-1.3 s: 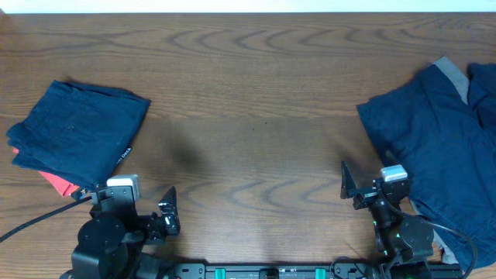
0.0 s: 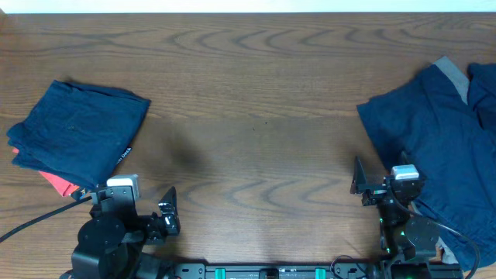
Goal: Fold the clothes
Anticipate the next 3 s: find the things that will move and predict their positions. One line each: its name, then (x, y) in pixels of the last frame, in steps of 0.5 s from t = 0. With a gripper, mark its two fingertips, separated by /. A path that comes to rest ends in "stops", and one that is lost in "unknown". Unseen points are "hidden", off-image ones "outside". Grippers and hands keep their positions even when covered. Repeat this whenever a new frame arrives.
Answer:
robot's left gripper: (129, 191)/(174, 189) (125, 192)/(170, 189) (121, 187)/(162, 177) (122, 164)/(164, 158) (123, 160)/(165, 156) (127, 159)/(169, 157) (127, 159)/(169, 157)

